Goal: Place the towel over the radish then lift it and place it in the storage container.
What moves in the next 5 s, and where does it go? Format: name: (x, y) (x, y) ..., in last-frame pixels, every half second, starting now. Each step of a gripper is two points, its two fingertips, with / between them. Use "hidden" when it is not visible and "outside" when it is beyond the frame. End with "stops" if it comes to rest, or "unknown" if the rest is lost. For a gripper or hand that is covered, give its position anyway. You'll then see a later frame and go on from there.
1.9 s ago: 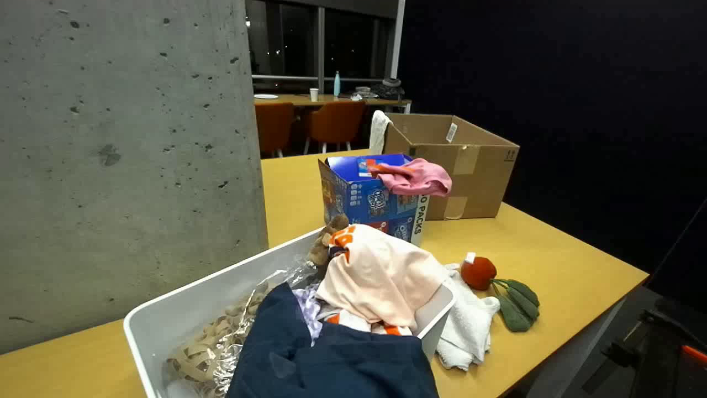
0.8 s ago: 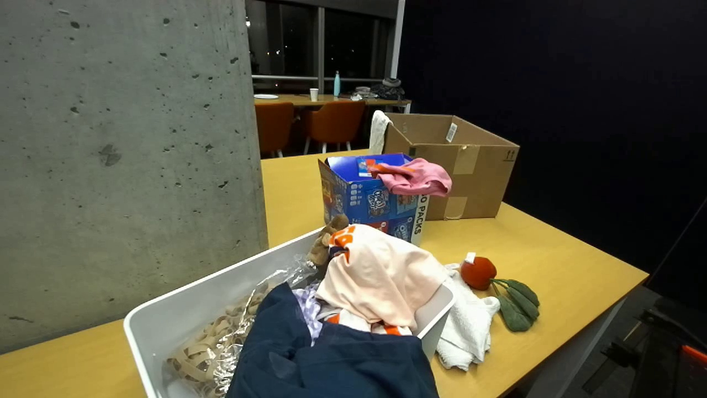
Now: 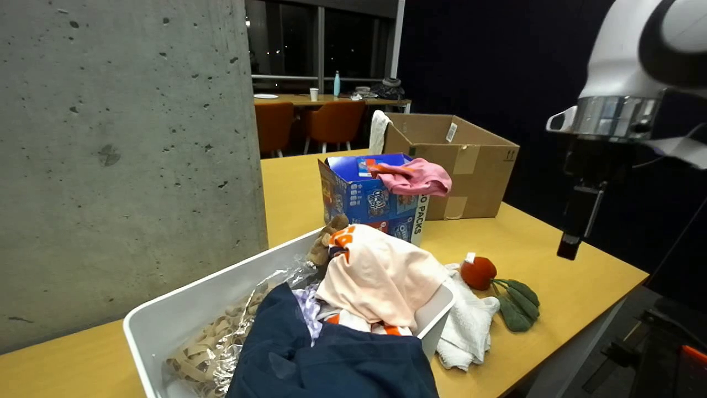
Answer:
white towel: (463, 317) (463, 318) (463, 319) (463, 320) (460, 320) (461, 307) (468, 281) (488, 272) (501, 272) (505, 288) (506, 292)
gripper: (575, 241)/(569, 257) (518, 287)/(508, 308) (493, 294)/(482, 317) (470, 303)/(461, 325) (457, 315)/(454, 323) (455, 303)/(454, 305) (475, 254)/(474, 256) (512, 238)/(511, 239) (545, 241)/(543, 243) (558, 233)/(548, 241) (545, 245)/(532, 260)

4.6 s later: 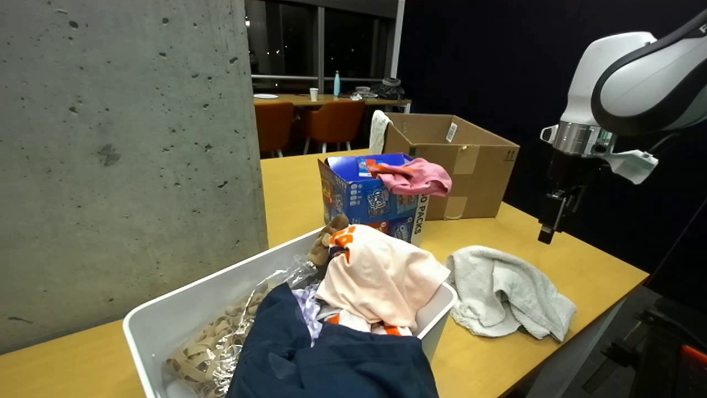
white towel: (506, 292) (506, 292) (506, 292) (506, 292) (506, 292) (506, 292) (507, 290) (509, 287) (521, 275) stops
red plush radish with green leaves: hidden hidden hidden hidden hidden hidden hidden (510, 291) (523, 282) stops
gripper: (557, 232)/(546, 242) (539, 251)/(526, 266) (532, 264)/(518, 279) (543, 257)/(524, 270) (543, 256)/(523, 268) (536, 264)/(520, 274) (528, 268)/(524, 270) (537, 252)/(536, 252) (551, 241)/(549, 242) (552, 238)/(539, 243) (542, 241)/(523, 251)

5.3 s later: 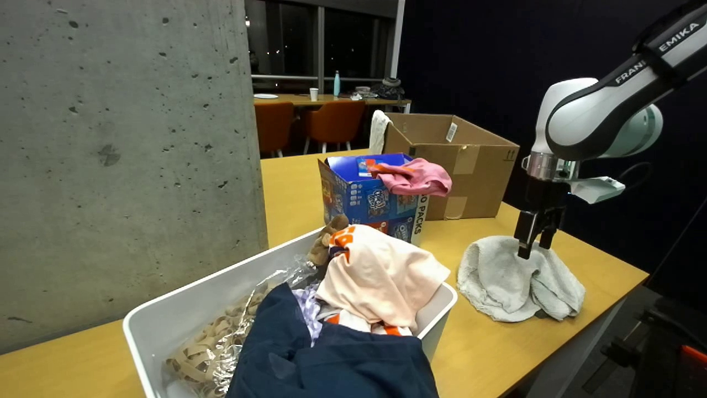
white towel: (518, 277) (518, 277) (518, 278) (518, 279) (514, 281) (510, 278) (505, 272) (491, 246) (479, 226) (473, 206) (423, 240)
red plush radish with green leaves: (521, 283) (521, 283) (521, 283) (521, 283) (520, 284) (516, 281) (510, 275) (500, 252) (491, 234) (489, 217) (442, 252)
gripper: (545, 248)/(526, 258) (539, 253)/(520, 264) (536, 266)/(516, 276) (536, 262)/(515, 274) (524, 271)/(503, 283) (514, 275)/(502, 282) (506, 270)/(501, 273) (500, 239)/(495, 242) (482, 214)/(477, 217) (485, 189)/(480, 192) (427, 212)/(423, 218)

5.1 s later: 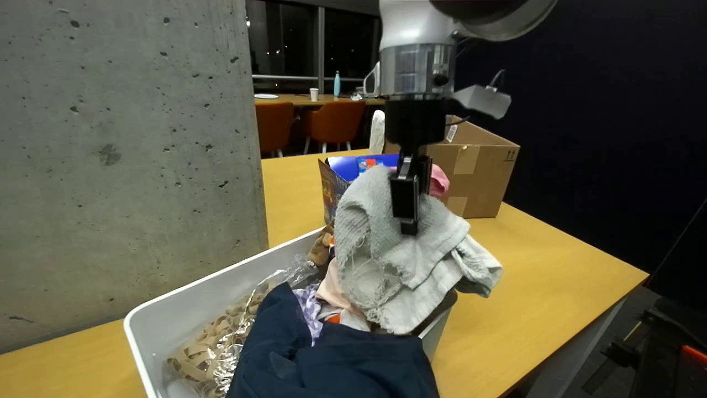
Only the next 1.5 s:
white towel: (407, 253) (395, 265) (384, 277) (373, 287)
gripper: (413, 228)/(410, 234) (395, 256)/(392, 264) (386, 226)/(378, 248) (410, 173)/(399, 192)

